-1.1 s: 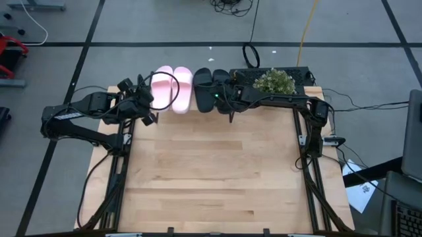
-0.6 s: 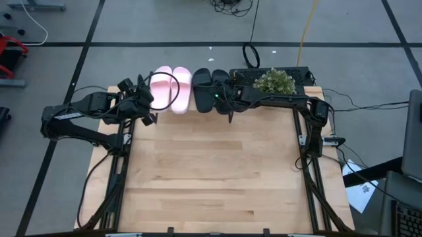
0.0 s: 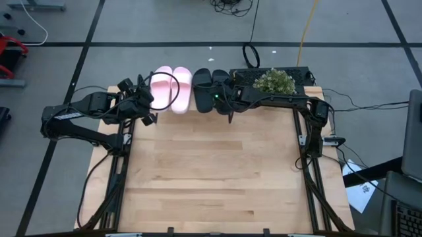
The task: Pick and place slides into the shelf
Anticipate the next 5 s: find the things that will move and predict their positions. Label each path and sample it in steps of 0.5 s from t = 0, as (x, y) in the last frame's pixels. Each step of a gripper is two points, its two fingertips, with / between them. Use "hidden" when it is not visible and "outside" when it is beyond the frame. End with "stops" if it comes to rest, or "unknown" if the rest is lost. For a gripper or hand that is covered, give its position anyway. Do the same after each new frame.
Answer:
robot's left gripper: (149, 94)/(150, 96) (149, 94)/(150, 96) (150, 96)/(151, 98) (151, 107)/(152, 108) (143, 122)/(143, 123) (146, 146)/(145, 148) (149, 157)/(148, 159) (152, 162)/(151, 164) (162, 155)/(162, 156) (166, 150)/(165, 151) (169, 148)/(168, 149)
robot's right gripper: (220, 88)/(223, 83) (217, 90)/(221, 84) (215, 94)/(219, 87) (219, 101)/(224, 93) (245, 122)/(249, 112) (255, 144)/(258, 136) (260, 142)/(261, 134) (265, 144)/(265, 138) (264, 140)/(265, 133) (262, 137)/(264, 130) (261, 149)/(261, 141)

